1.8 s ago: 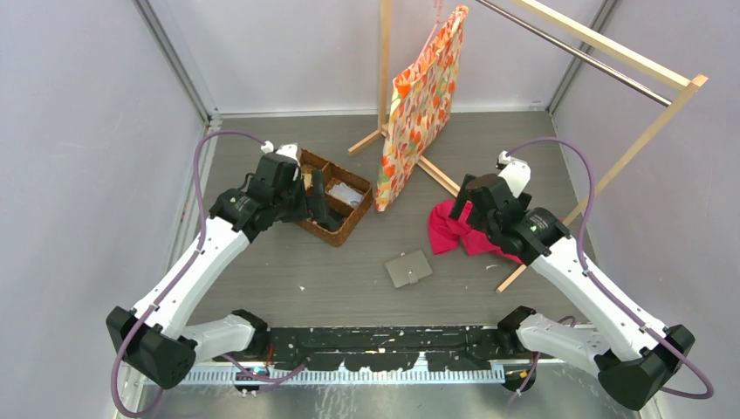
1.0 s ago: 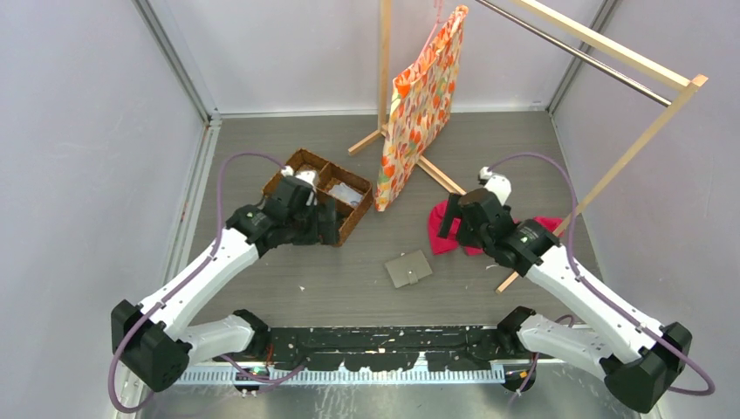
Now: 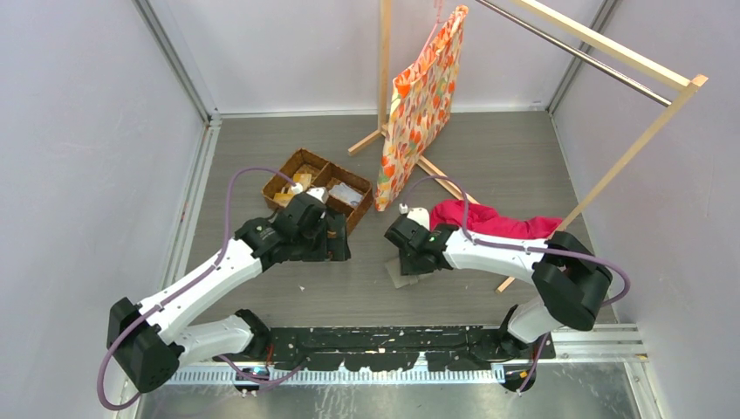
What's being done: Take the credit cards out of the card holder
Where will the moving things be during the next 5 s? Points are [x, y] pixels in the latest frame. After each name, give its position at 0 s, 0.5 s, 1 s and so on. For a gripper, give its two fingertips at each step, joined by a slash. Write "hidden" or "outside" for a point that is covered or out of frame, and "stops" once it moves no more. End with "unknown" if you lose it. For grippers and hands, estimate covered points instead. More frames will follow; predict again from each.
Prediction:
grey folding card holder: [408, 269] [408, 269] [414, 276] [417, 281] [417, 281] [419, 283] hidden hidden hidden [404, 267] [388, 274]
robot's left gripper: [316, 254]/[349, 253] [322, 253]/[355, 253] [336, 260]/[368, 263] [366, 256]/[398, 268] [358, 262]/[390, 273] [383, 265]/[410, 280] [406, 284]/[429, 305] [413, 283]/[426, 295] [415, 282]/[419, 287] [401, 263]/[401, 263] [369, 268]/[369, 268]
robot's right gripper: [406, 270]/[416, 269] [413, 271]/[413, 271] [425, 285]/[438, 284] [429, 275]/[438, 278] [420, 280]/[424, 281] [441, 297]/[444, 298] [456, 300]/[462, 303] [467, 290]/[474, 295] [464, 285]/[471, 291] [445, 279]/[453, 284] [400, 270]/[407, 272]

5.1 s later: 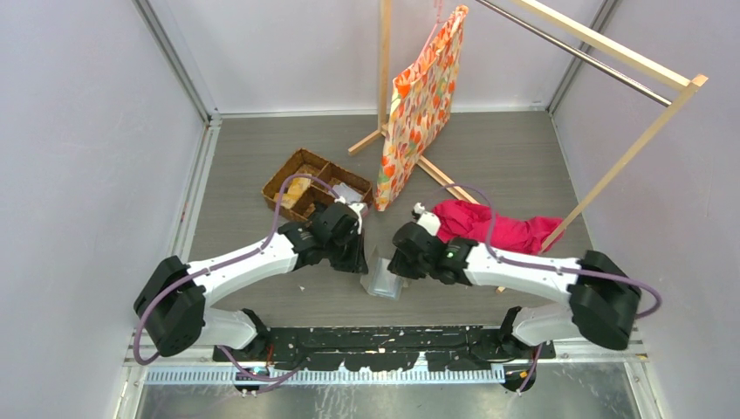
grey folding card holder: [383, 277] [378, 286] [385, 304] [397, 296] [408, 286] [408, 286] [407, 284] [406, 283] [398, 285] stops
robot's left gripper: [366, 270]/[367, 270] [350, 281]/[350, 281] [355, 301]/[355, 301] [370, 294]/[370, 294] [381, 286]/[381, 286] [381, 286]/[381, 286] [381, 286]/[381, 286] [379, 285]/[380, 285] [369, 286]/[370, 286] [346, 279]/[355, 278] [373, 277]/[378, 277]
robot's right gripper: [390, 267]/[395, 268] [400, 273]/[403, 274] [415, 284]/[418, 285] [401, 283]/[406, 284] [422, 287]/[432, 292] [420, 289]/[435, 295] [416, 289]/[429, 294] [403, 280]/[416, 284] [419, 279]/[430, 283] [400, 274]/[409, 277] [391, 272]/[397, 275]

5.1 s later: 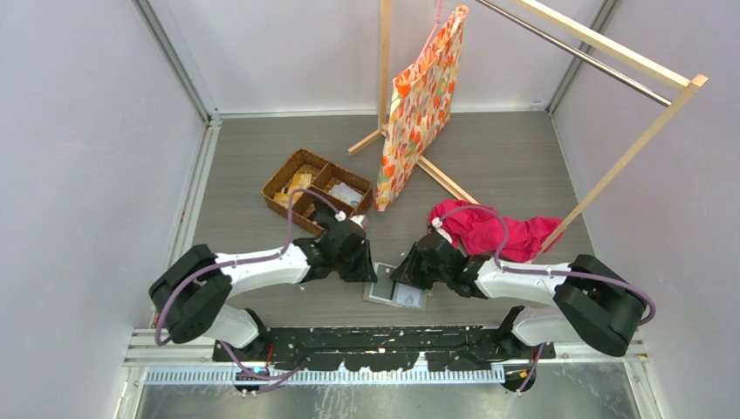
grey folding card holder: [394, 286] [400, 288] [402, 288] [402, 290] [401, 292] [400, 294] [406, 298] [408, 299] [407, 299] [403, 299] [396, 300]
black credit card: [384, 282] [387, 284] [391, 284] [394, 285] [395, 287] [390, 289] [398, 292] [402, 293] [399, 293] [392, 294] [385, 296]
robot's left gripper: [372, 279]/[376, 278] [375, 281]/[378, 281] [376, 281]/[380, 280] [379, 281]/[382, 280] [378, 280]/[386, 280] [386, 285]/[386, 285] [388, 283]/[388, 283] [390, 283]/[390, 283] [389, 283]/[389, 283] [378, 288]/[378, 288] [370, 291]/[370, 291]
robot's right gripper: [392, 275]/[398, 279] [394, 277]/[397, 279] [401, 278]/[401, 278] [411, 282]/[411, 282] [405, 283]/[405, 283] [397, 282]/[397, 282] [408, 288]/[408, 288] [413, 290]/[414, 290] [412, 289]/[415, 292] [404, 288]/[407, 290] [402, 288]/[404, 290]

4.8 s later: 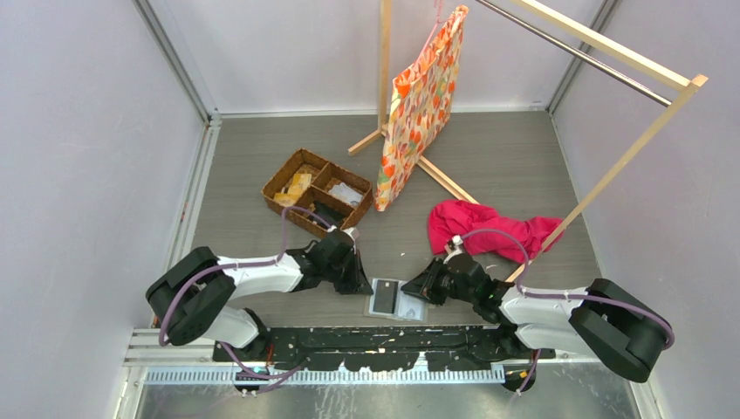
black credit card: [385, 296] [385, 296] [386, 296] [389, 297] [399, 298] [408, 297] [400, 286] [381, 270] [366, 260] [357, 254] [352, 252]
robot's left gripper: [371, 290]/[371, 290] [370, 291]/[370, 291] [371, 292]/[371, 292] [370, 291]/[371, 291] [370, 291]/[370, 291] [368, 290]/[368, 290] [351, 266]/[365, 267] [334, 253]/[351, 255] [344, 252]/[355, 246] [351, 251]/[357, 247] [353, 249]/[353, 249]
robot's right gripper: [402, 288]/[404, 289] [398, 291]/[400, 292] [391, 293]/[392, 293] [399, 292]/[399, 292] [409, 296]/[409, 296] [418, 297]/[418, 297] [412, 284]/[412, 284] [389, 265]/[389, 265] [376, 255]/[376, 255] [367, 249]/[367, 249] [361, 246]/[363, 248]

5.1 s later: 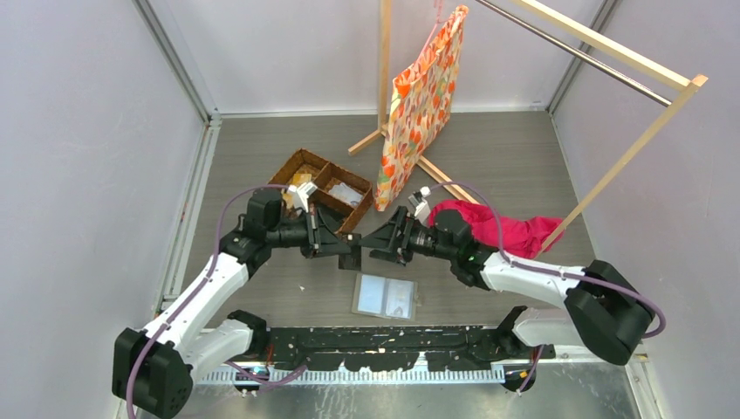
black credit card: [350, 251] [326, 220] [326, 216] [328, 214] [330, 212] [330, 212] hidden hidden [330, 212] stops
robot's left gripper: [350, 249]/[350, 249] [322, 219]/[322, 219] [320, 213]/[320, 213] [320, 209]/[326, 200] [306, 210]/[315, 201] [335, 245]/[345, 243] [345, 247]/[354, 246] [371, 285]/[378, 285] [374, 292]/[381, 292] [375, 292]/[382, 291] [367, 289]/[374, 289]
robot's right gripper: [361, 242]/[370, 252] [400, 223]/[421, 233] [404, 234]/[431, 244] [406, 229]/[434, 240] [406, 229]/[434, 239] [398, 263]/[424, 272] [404, 268]/[410, 270] [398, 288]/[404, 290] [404, 293]/[413, 297] [399, 292]/[407, 295] [395, 290]/[405, 294]

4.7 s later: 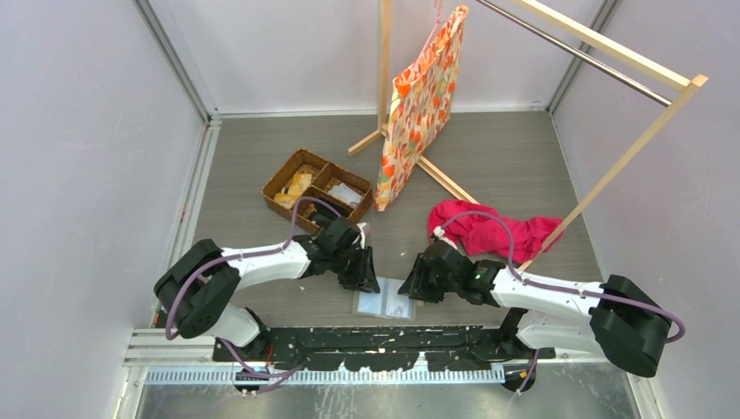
robot's left gripper: [372, 290]/[379, 290] [360, 291]/[367, 290] [360, 290]/[366, 290] [366, 288]/[372, 288] [358, 289]/[365, 289] [332, 266]/[341, 266] [348, 275]/[356, 275] [375, 291]/[381, 289] stops
robot's right gripper: [400, 292]/[409, 295] [389, 287]/[400, 291] [393, 288]/[404, 293] [389, 289]/[399, 294] [384, 290]/[394, 294] [360, 286]/[370, 288] [377, 275]/[384, 278] [399, 288]/[405, 290] [399, 292]/[405, 294] [394, 291]/[400, 293] [391, 291]/[397, 293]

